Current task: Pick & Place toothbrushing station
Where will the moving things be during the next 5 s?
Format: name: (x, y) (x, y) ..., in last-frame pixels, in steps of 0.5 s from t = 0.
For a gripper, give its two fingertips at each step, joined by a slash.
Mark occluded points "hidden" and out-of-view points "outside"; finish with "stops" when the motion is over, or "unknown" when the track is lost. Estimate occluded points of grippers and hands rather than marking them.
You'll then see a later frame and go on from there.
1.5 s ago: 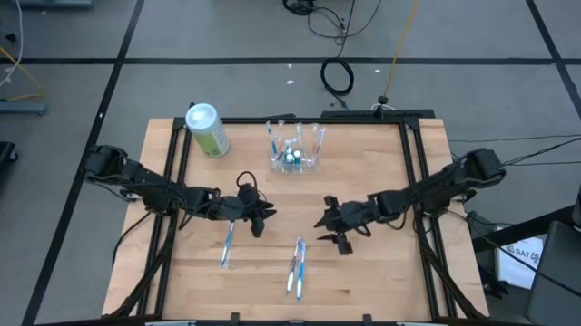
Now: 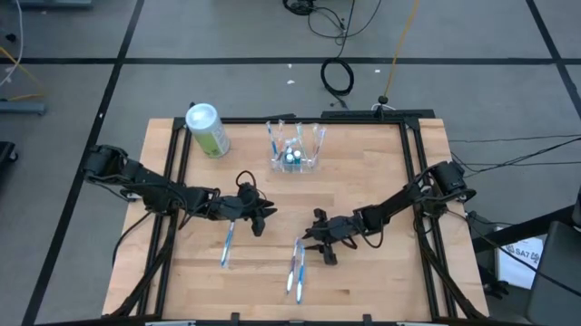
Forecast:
blue and white toothbrush: (300, 274) (300, 275) (300, 276) (300, 276) (300, 278) (300, 280) (300, 279) (302, 278) (302, 279) (299, 246) (298, 217)
robot's right gripper: (304, 248)/(303, 239) (305, 247)/(304, 245) (305, 247)/(304, 245) (305, 250)/(303, 242) (303, 255)/(300, 246) (300, 257)/(297, 247) (297, 256)/(294, 246) (297, 254)/(296, 250) (294, 251)/(294, 250) (294, 225)/(294, 225) (297, 207)/(297, 207)

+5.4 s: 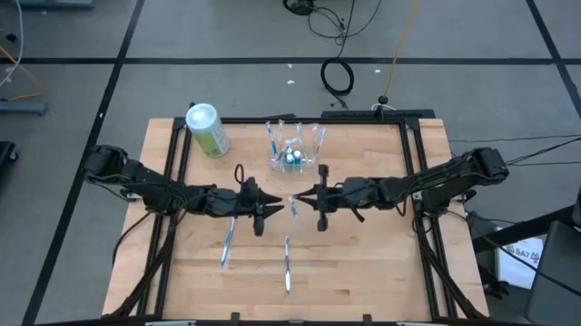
blue and white toothbrush: (293, 207) (293, 200) (295, 196) (294, 193) (293, 193) (293, 194) (293, 194) (291, 191) (289, 187) (291, 185) (304, 186)
robot's left gripper: (282, 201)/(284, 207) (285, 198)/(286, 205) (286, 189)/(289, 203) (302, 191)/(305, 203) (303, 191)/(304, 197) (303, 193)/(303, 194) (303, 192)/(303, 193) (297, 184)/(297, 185) (303, 181)/(303, 183) (307, 181)/(307, 181) (318, 181)/(318, 183)
robot's right gripper: (294, 196)/(294, 196) (296, 187)/(296, 187) (295, 184)/(295, 184) (295, 183)/(295, 183) (296, 182)/(296, 182) (296, 182)/(296, 182) (310, 181)/(310, 173) (311, 192)/(311, 180) stops

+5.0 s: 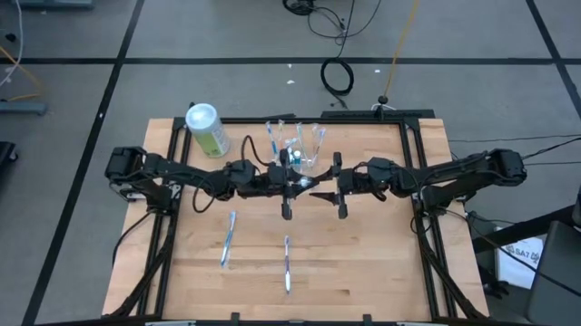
blue and white toothbrush: (304, 186) (304, 184) (305, 183) (305, 183) (305, 180) (304, 170) (302, 157) (301, 144) (301, 138) (303, 142) (307, 144)
robot's left gripper: (318, 181)/(318, 183) (319, 180)/(320, 181) (319, 178)/(319, 179) (319, 177)/(320, 180) (318, 172)/(319, 177) (307, 164)/(308, 170) (299, 171)/(301, 177) (297, 181)/(299, 186) (297, 186)/(298, 192) stops
robot's right gripper: (310, 193)/(309, 181) (309, 189)/(308, 181) (309, 186)/(308, 181) (309, 184)/(309, 183) (308, 181)/(308, 180) (309, 172)/(309, 171) (310, 149)/(310, 148) (305, 138)/(305, 137) (300, 141)/(301, 141) (304, 145)/(304, 144) (306, 146)/(307, 146)

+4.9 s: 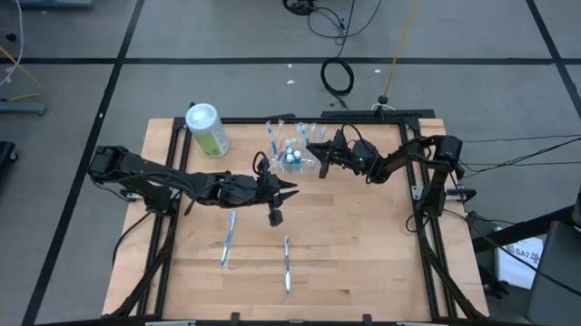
robot's left gripper: (297, 186)/(299, 191) (297, 185)/(299, 191) (297, 186)/(299, 191) (297, 186)/(299, 191) (297, 186)/(299, 191) (297, 186)/(299, 191) (297, 186)/(299, 191) (297, 186)/(299, 191) (297, 186)/(299, 192) (292, 186)/(294, 191) (284, 200)/(285, 205)
robot's right gripper: (306, 146)/(307, 145) (306, 147)/(307, 147) (306, 149)/(306, 148) (306, 151)/(306, 150) (305, 151)/(305, 151) (305, 154)/(306, 152) (304, 155)/(307, 150) (306, 150)/(309, 146) (305, 150)/(306, 149) (307, 163)/(307, 161) (311, 195)/(311, 190)

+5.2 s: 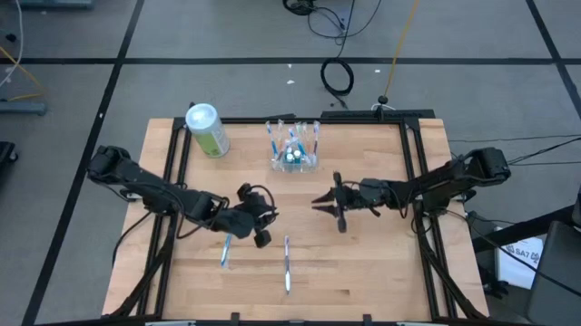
wrapped blue toothbrush: (228, 240) (228, 240) (228, 240) (228, 240) (228, 240) (227, 239) (223, 236) (231, 221) (238, 206) (247, 189) (260, 172)
robot's left gripper: (278, 208)/(280, 213) (259, 229)/(261, 232) (237, 227)/(242, 231) (223, 225)/(232, 229) (225, 219)/(234, 223) (226, 220)/(235, 225) (231, 222)/(232, 222) (241, 218)/(242, 218) (256, 207)/(257, 207) (260, 183)/(260, 183) (272, 161)/(272, 162)
robot's right gripper: (312, 206)/(312, 201) (319, 237)/(318, 233) stops

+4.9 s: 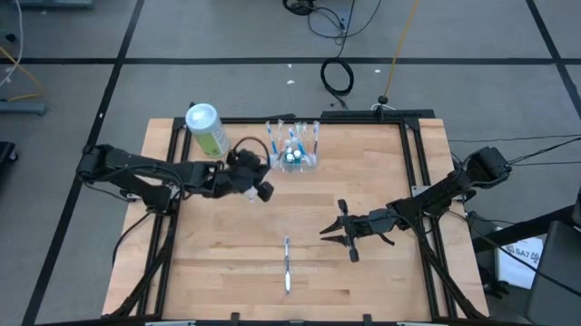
wrapped blue toothbrush: (258, 177) (270, 152) (275, 140) (274, 135) (276, 134) (272, 139) (271, 143) (273, 149) stops
robot's left gripper: (269, 167)/(269, 167) (277, 142)/(277, 142) (279, 130)/(279, 130) (277, 124)/(277, 124) (280, 123)/(281, 123) (275, 128)/(275, 128) (272, 137)/(273, 137) (275, 145)/(275, 145) (274, 147)/(277, 149) (273, 143)/(277, 146) (267, 147)/(269, 150)

